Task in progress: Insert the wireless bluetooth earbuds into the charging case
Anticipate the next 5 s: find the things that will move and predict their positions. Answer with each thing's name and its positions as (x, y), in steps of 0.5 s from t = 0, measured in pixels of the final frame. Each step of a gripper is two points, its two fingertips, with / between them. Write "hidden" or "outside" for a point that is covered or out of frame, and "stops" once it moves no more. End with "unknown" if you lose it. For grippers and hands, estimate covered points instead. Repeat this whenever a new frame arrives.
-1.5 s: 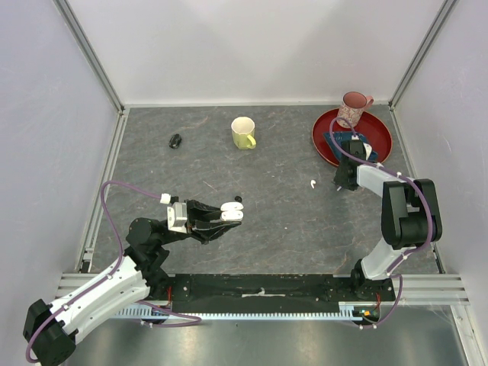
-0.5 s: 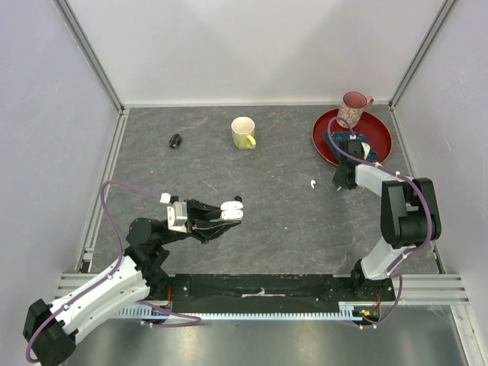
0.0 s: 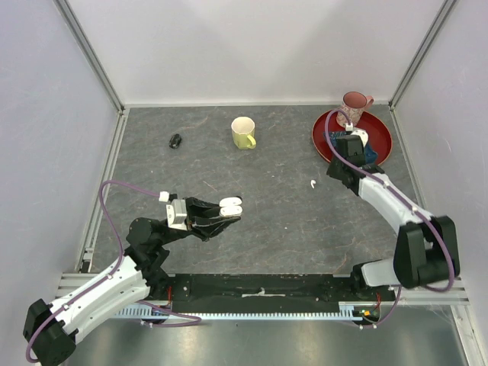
white charging case: (231, 207) (234, 204) (237, 201) (236, 199) (235, 197) (232, 196) (230, 196) stops
white earbud: hidden hidden hidden hidden (240, 193) (238, 192) (235, 194) (233, 196) (234, 198) stops
robot's left gripper: (238, 208)/(240, 216) (240, 204)/(242, 211) (243, 203)/(245, 209) (243, 201)/(245, 207) (241, 200)/(244, 206) (239, 198)/(241, 204) stops
robot's right gripper: (332, 169)/(335, 170) (316, 158)/(319, 158) (297, 159)/(301, 158) (256, 180)/(259, 178) (241, 186)/(244, 183) (239, 186)/(242, 184) (235, 189)/(239, 187) (234, 191)/(238, 188) (234, 194)/(238, 191) stops

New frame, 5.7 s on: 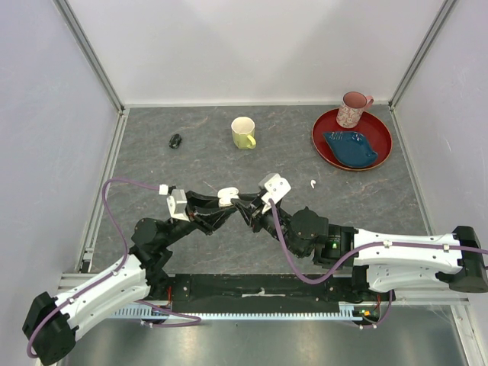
white charging case: (228, 197) (229, 204) (230, 204) (230, 204) (230, 204) (228, 203) (225, 202) (223, 198) (223, 184) (224, 169) (215, 171)
robot's left gripper: (235, 198)/(238, 204) (236, 205)/(239, 212) (236, 205)/(239, 212) (236, 205)/(239, 212) (236, 205)/(238, 212) (235, 204)/(237, 210) (233, 202)/(236, 209) (231, 202)/(233, 209) (235, 182)/(238, 188) (227, 167)/(231, 173) (222, 170)/(226, 176)
robot's right gripper: (234, 197)/(237, 194) (234, 195)/(237, 192) (234, 202)/(237, 199) (234, 202)/(237, 199) (236, 203)/(239, 200) (231, 207)/(239, 198) (232, 197)/(258, 179) (280, 151)/(308, 152) (286, 168)/(311, 173) (289, 171)/(314, 176) (291, 170)/(317, 175)

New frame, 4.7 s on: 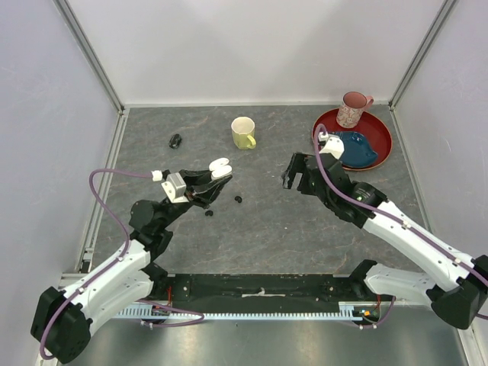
white charging case: (220, 169) (211, 175) (208, 181) (212, 183) stops
robot's left gripper: (226, 168)/(230, 174) (217, 174)/(222, 180) (217, 180)/(221, 186) (219, 182)/(223, 188) stops
robot's right gripper: (285, 174)/(311, 178) (303, 170)/(327, 176) (314, 178)/(333, 184) (310, 181)/(323, 185) (309, 178)/(320, 181) stops

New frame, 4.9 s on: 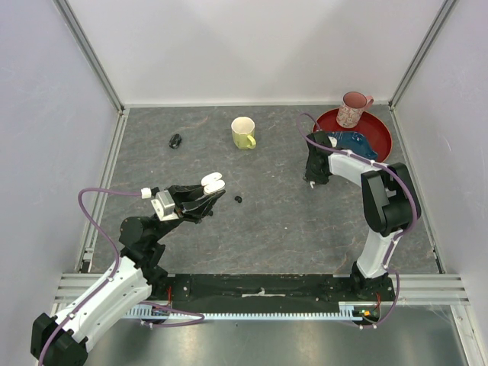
white charging case: (213, 183) (213, 183) (213, 183) (213, 183) (212, 182) (214, 184) (217, 187) (219, 188) stops
white earbud: (312, 184) (312, 184) (311, 185) (309, 179) (305, 167) (296, 163) (268, 170) (240, 180) (225, 184) (221, 187) (218, 190)
robot's left gripper: (220, 182)/(224, 189) (220, 182)/(224, 189) (220, 182)/(224, 189) (222, 182)/(226, 188) (222, 183)/(225, 189) (221, 184)/(224, 190) (225, 187)/(228, 193) (227, 188)/(230, 194) (229, 189)/(232, 196) stops
robot's right gripper: (310, 180)/(317, 182) (311, 181)/(317, 182) (313, 181)/(316, 182) (313, 176)/(315, 177) (307, 162)/(310, 163) (302, 156)/(304, 157) (270, 164)/(271, 163) (242, 175)/(243, 173) (224, 178)/(226, 177) (218, 186)/(220, 184) (217, 186)/(219, 184)

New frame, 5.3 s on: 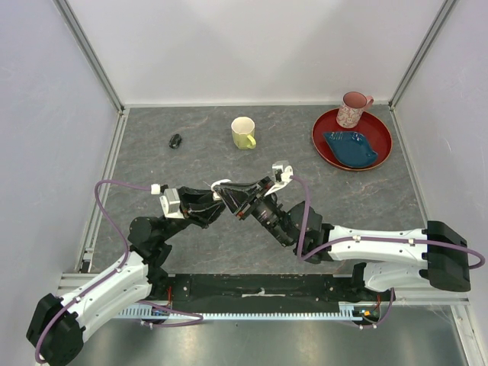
white charging case: (222, 190) (222, 190) (222, 189) (222, 190) (221, 189) (220, 189) (217, 191) (219, 194) (223, 198) (229, 204) (234, 209)
robot's left gripper: (230, 190)/(233, 197) (230, 190)/(233, 196) (229, 189)/(232, 196) (229, 190)/(232, 196) (229, 190)/(232, 196) (228, 190)/(231, 196) (225, 191)/(228, 198) (227, 194)/(230, 200) (230, 200)/(233, 206) (236, 207)/(238, 213) (240, 211)/(241, 217)
robot's right gripper: (216, 186)/(219, 184) (217, 187)/(220, 186) (218, 189)/(220, 188) (218, 190)/(221, 188) (216, 191)/(223, 187) (213, 194)/(228, 184) (226, 190)/(246, 177) (260, 162)/(285, 161) (257, 168)/(280, 166) (241, 180)/(260, 177) (232, 194)/(249, 189)

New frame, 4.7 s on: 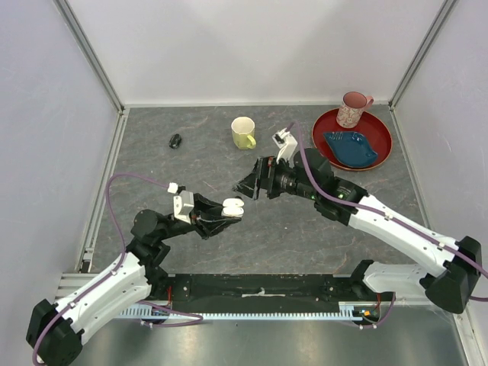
white charging case: (233, 207) (236, 205) (250, 194) (276, 192) (288, 203) (287, 204) (286, 204) (284, 204) stops
robot's left gripper: (239, 210)/(240, 217) (240, 209)/(242, 215) (254, 191)/(257, 194) (283, 197)/(287, 197) (290, 208)/(294, 208) (288, 208)/(292, 208) (285, 209)/(289, 208) (278, 209)/(285, 208) (266, 199)/(274, 199) (220, 164)/(237, 165) (178, 134)/(199, 138)
robot's right gripper: (234, 187)/(252, 183) (234, 200)/(250, 193) (286, 174)/(308, 181) (319, 172)/(341, 185) (325, 174)/(348, 187) stops

